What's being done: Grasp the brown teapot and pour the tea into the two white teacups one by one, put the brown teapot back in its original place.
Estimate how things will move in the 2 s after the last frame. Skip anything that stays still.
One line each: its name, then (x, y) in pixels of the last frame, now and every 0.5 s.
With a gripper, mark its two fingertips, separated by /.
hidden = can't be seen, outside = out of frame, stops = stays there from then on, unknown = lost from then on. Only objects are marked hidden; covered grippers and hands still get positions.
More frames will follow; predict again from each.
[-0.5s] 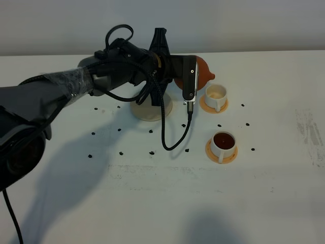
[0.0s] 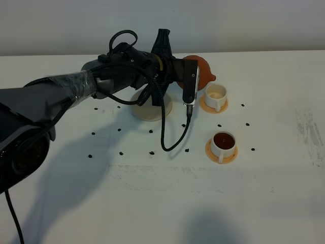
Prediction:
black robot gripper: (175, 70)/(176, 72) (175, 64)/(176, 67) (176, 61)/(176, 64) (177, 59)/(177, 62) (178, 57)/(177, 60)

